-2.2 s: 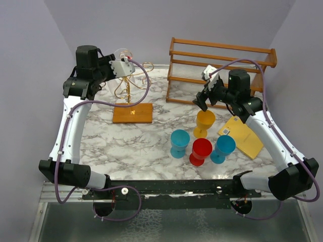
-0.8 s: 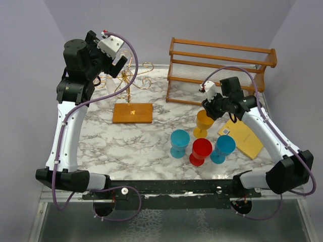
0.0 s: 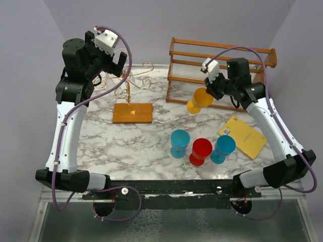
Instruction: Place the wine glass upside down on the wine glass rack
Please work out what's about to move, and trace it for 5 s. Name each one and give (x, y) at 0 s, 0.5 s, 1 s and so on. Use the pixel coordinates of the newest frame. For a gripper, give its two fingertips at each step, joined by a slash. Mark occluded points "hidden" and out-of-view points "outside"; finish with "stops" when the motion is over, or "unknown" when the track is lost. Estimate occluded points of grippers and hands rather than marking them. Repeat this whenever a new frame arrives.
yellow wine glass: (200, 100) (196, 87) (191, 75) (187, 67) (186, 70) (178, 61) (162, 48) (159, 44) (164, 55) (163, 68) (159, 72)
robot's left gripper: (105, 46)/(126, 59) (122, 49)/(139, 58) (151, 63)/(159, 65) (165, 71)/(167, 72) (166, 71)/(166, 71) (157, 59)/(157, 59) (136, 38)/(136, 39) (131, 32)/(131, 32) (147, 39)/(148, 39) (153, 52)/(153, 53) (149, 54)/(149, 55)
robot's right gripper: (206, 91)/(207, 90) (210, 57)/(211, 56) (201, 57)/(202, 56) (200, 58)/(200, 57) (199, 60)/(199, 59) (195, 69)/(208, 53) (203, 76)/(220, 56) (195, 109)/(206, 93) (195, 106)/(207, 90) stops

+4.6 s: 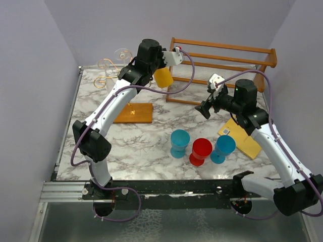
yellow wine glass: (161, 71) (157, 72) (155, 73) (151, 74) (149, 77) (149, 81) (153, 83) (157, 82) (156, 81) (154, 81) (150, 82)
robot's left gripper: (152, 54)/(153, 54) (148, 55)/(148, 55) (144, 56)/(144, 56) (139, 55)/(139, 56) (137, 59)/(137, 60) (140, 63)/(140, 63) (148, 63)/(148, 64) (151, 63)/(151, 64) (148, 62)/(148, 64) (147, 61)/(148, 65) (145, 64)/(147, 68)

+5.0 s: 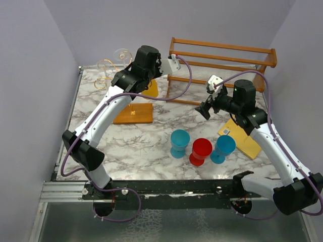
light blue wine glass: (179, 143) (179, 143) (179, 143) (179, 143) (179, 143) (174, 136) (196, 101) (205, 71) (195, 60) (191, 61) (188, 62)
robot's left gripper: (146, 64)/(147, 68) (144, 64)/(146, 69) (137, 62)/(147, 77) (118, 60)/(137, 77) (117, 61)/(136, 79) (116, 62)/(134, 79) (121, 57)/(141, 71) (141, 59)/(156, 69) (153, 56)/(162, 62) (161, 62)/(166, 64) (166, 66)/(167, 66)
robot's right gripper: (195, 108)/(207, 91) (195, 108)/(207, 92) (188, 118)/(193, 101) (180, 138)/(181, 120) (176, 134)/(176, 131) (171, 127)/(171, 126) (202, 90)/(203, 90) (218, 62)/(219, 62) (211, 48)/(212, 47) (202, 49)/(202, 48) (200, 51)/(200, 50)

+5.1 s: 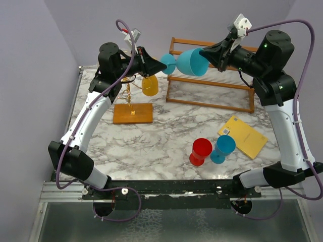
light blue wine glass: (188, 63) (181, 67) (166, 71) (152, 90) (133, 108) (111, 113) (110, 104) (112, 100) (110, 97) (106, 98) (105, 101)
robot's left gripper: (166, 66)/(166, 66) (160, 66)/(161, 66) (142, 58)/(142, 58) (130, 71)/(131, 72) (115, 89)/(115, 90) (96, 91)/(96, 91) (101, 81)/(101, 82) (105, 78)/(106, 78) (102, 76)/(102, 77) (96, 76)/(96, 77) (95, 80)/(95, 81)
robot's right gripper: (199, 51)/(200, 50) (197, 62)/(202, 55) (202, 71)/(216, 52) (194, 93)/(206, 76) (192, 99)/(203, 82) stops

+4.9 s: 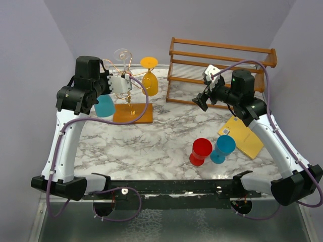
robot's left gripper: (95, 79)/(96, 80) (97, 82)/(97, 83) (100, 81)/(100, 82) (103, 82)/(103, 85) (105, 84)/(106, 89) (107, 87)/(108, 93) (106, 71)/(113, 95) (108, 56)/(123, 77) (109, 51)/(127, 70) (107, 50)/(126, 68) (106, 50)/(125, 68)
robot's right gripper: (192, 99)/(203, 83) (192, 99)/(203, 83) (192, 99)/(203, 83) (192, 99)/(203, 83) (192, 99)/(203, 83) (192, 99)/(203, 83) (192, 100)/(203, 84) (197, 118)/(202, 99) (199, 138)/(200, 122) (199, 142)/(199, 132) (197, 140)/(197, 139)

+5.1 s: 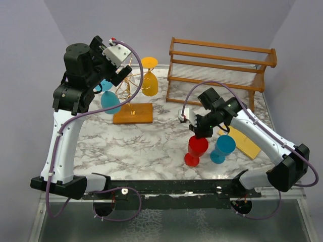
red wine glass: (196, 150) (187, 120) (191, 79) (192, 67) (185, 74) (184, 76) (184, 78) (175, 75) (164, 79) (154, 103) (141, 110)
robot's left gripper: (106, 50)/(124, 68) (106, 50)/(126, 66) (116, 49)/(136, 63) (141, 57)/(153, 63) (158, 62)/(164, 65) (165, 67)/(166, 67) (165, 67)/(165, 67) (153, 60)/(153, 60) (144, 55)/(145, 55) (145, 79)/(145, 79) (136, 87)/(136, 87)
robot's right gripper: (196, 138)/(196, 137) (191, 110)/(191, 109) (201, 72)/(201, 71) (204, 60)/(205, 59) (197, 65)/(198, 64) (196, 67)/(197, 66) (197, 69)/(198, 68) (195, 79)/(209, 63) (200, 80)/(219, 59) (199, 83)/(217, 63) (199, 84)/(217, 64)

